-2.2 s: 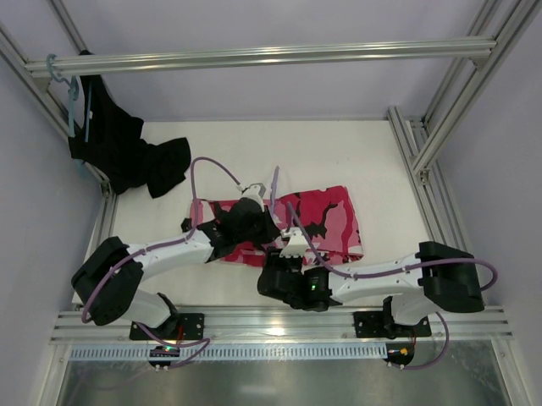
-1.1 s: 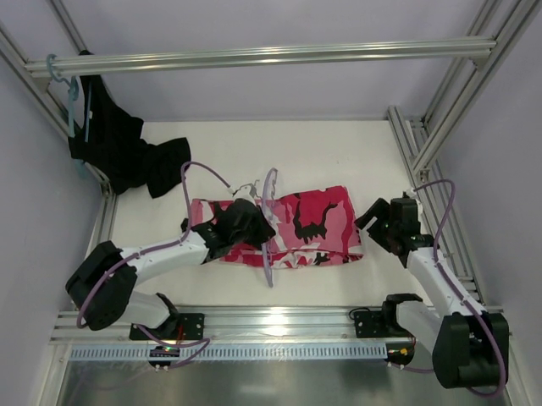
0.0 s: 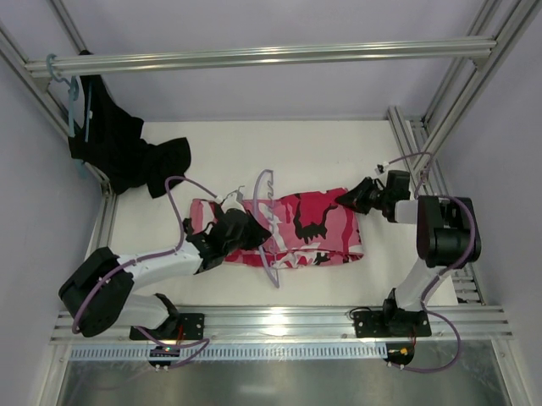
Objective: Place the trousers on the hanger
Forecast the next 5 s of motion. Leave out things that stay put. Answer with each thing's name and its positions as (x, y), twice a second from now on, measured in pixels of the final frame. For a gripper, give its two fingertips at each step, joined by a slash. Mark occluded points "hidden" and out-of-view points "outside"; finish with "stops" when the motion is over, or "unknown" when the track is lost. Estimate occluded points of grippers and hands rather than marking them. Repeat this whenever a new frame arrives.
pink camouflage trousers: (281, 228) (285, 229) (285, 229) (285, 229) (283, 229) (270, 229) (260, 231) (274, 229) (283, 230) (282, 230) (272, 230)
robot's left gripper: (267, 234)/(269, 233) (261, 240)/(263, 239) stops
robot's right gripper: (336, 199)/(337, 200) (345, 201)/(345, 202) (331, 234)/(332, 236) (352, 214)/(366, 225) (356, 233)/(356, 233) (305, 219)/(305, 219) (258, 219)/(269, 221) (329, 198)/(338, 201) (350, 220)/(371, 232) (349, 249)/(353, 252) (323, 228)/(324, 228)

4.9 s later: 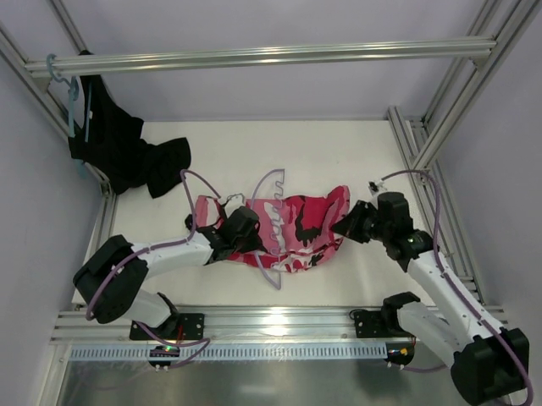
pink camouflage trousers: (274, 230) (256, 233) (254, 233) (258, 230) (255, 233) (255, 233) (254, 233) (251, 233) stops
robot's left gripper: (259, 241)/(261, 241) (258, 239)/(260, 238) (251, 238)/(253, 237) (250, 238)/(252, 238) (251, 237)/(253, 236) (252, 232)/(258, 230) (259, 229)/(265, 228) (268, 228)/(274, 227) (270, 227)/(277, 226) (273, 226)/(279, 225) (246, 218)/(261, 215)
robot's right gripper: (332, 228)/(333, 229) (262, 232)/(263, 232) (248, 227)/(260, 228) (277, 214)/(285, 215) (262, 241)/(268, 241) (262, 242)/(268, 241) (263, 238)/(274, 237) (265, 245)/(280, 242) (270, 240)/(284, 239) (274, 236)/(289, 236) (279, 232)/(292, 233)

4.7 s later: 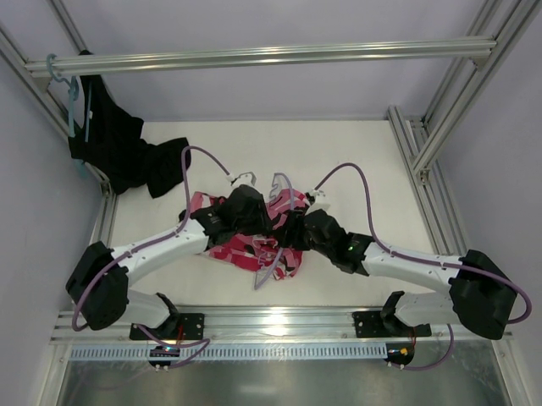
pink camouflage trousers: (249, 233) (248, 233) (247, 233) (242, 231) (232, 229) (238, 231) (251, 234) (259, 234) stops
lilac plastic hanger: (277, 230) (277, 231) (279, 231) (282, 230) (281, 229) (287, 230) (300, 234) (308, 234) stops
robot's left gripper: (262, 225)/(271, 223) (252, 217)/(269, 215) (273, 223)/(276, 223) (261, 216)/(261, 216) (209, 219)/(209, 219) (193, 228)/(193, 228) (193, 230)/(208, 226) (205, 255)/(227, 251) (225, 253)/(227, 252) (213, 243)/(214, 243) (228, 224)/(233, 222)
robot's right gripper: (275, 234)/(290, 235) (278, 228)/(290, 229) (291, 220)/(291, 220) (294, 220)/(295, 221) (298, 231)/(299, 231) (292, 230)/(292, 231) (319, 236)/(319, 236) (325, 235)/(326, 236) (328, 236)/(329, 236) (325, 237)/(325, 238) (324, 239)/(325, 239)

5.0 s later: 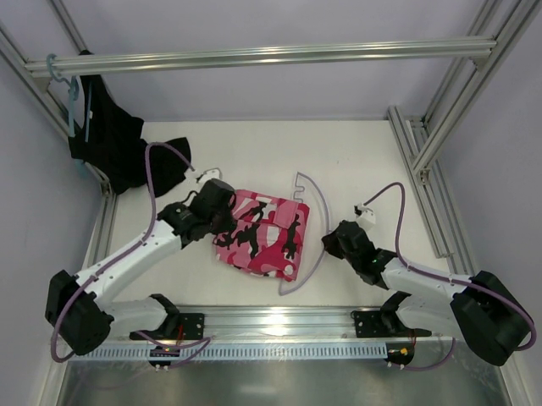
pink camouflage trousers: (263, 234) (264, 236) (265, 238) (275, 236) (288, 232) (288, 228) (289, 225) (293, 223) (312, 224) (369, 224) (379, 203)
lilac plastic hanger: (308, 233) (310, 234) (313, 235) (320, 228) (327, 213) (326, 208) (324, 204) (328, 201) (346, 201) (384, 203) (400, 181)
robot's left gripper: (228, 224)/(234, 222) (280, 268)/(284, 268) (243, 226)/(249, 224) (243, 216)/(249, 214) (263, 168)/(283, 163) (317, 178)/(334, 167) (344, 168)/(344, 168) (344, 167)/(344, 167) (358, 155)/(358, 155) (358, 150)/(363, 141) (321, 161)/(344, 146)
robot's right gripper: (324, 239)/(325, 239) (325, 241)/(325, 241) (329, 240)/(329, 240) (337, 226)/(337, 226) (342, 203)/(343, 203) (339, 199)/(340, 199) (333, 199)/(334, 199) (322, 212)/(336, 212) (342, 211)/(344, 211) (371, 201)/(373, 201) (385, 188)/(388, 188)

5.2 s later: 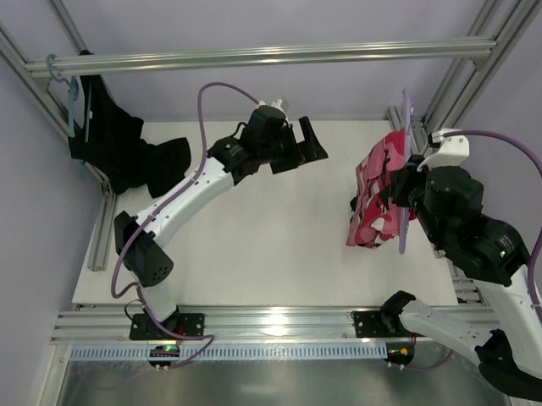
pink camouflage trousers: (381, 192) (403, 165) (435, 159) (428, 146) (426, 142) (425, 139) (424, 137) (417, 132) stops
lilac plastic hanger: (406, 171) (434, 140) (458, 125) (459, 116) (457, 113) (454, 113) (450, 113) (434, 109) (429, 107) stops
robot's left gripper: (300, 166)/(328, 156) (266, 186)/(297, 187) (265, 202)/(294, 206) (273, 209)/(300, 215) (277, 209)/(303, 216) (276, 209)/(302, 215) (272, 202)/(299, 207) (270, 201)/(298, 206) (271, 197)/(299, 202) (271, 197)/(299, 203) (229, 172)/(261, 178)
robot's right gripper: (394, 171)/(396, 172) (418, 131)/(420, 132) (448, 117)/(449, 118) (444, 103)/(445, 104) (442, 95)/(442, 95) (447, 96)/(451, 101) (459, 93)/(464, 100) (463, 88)/(470, 97) (430, 97)/(442, 109) (427, 106)/(441, 119) (416, 146)/(445, 162)

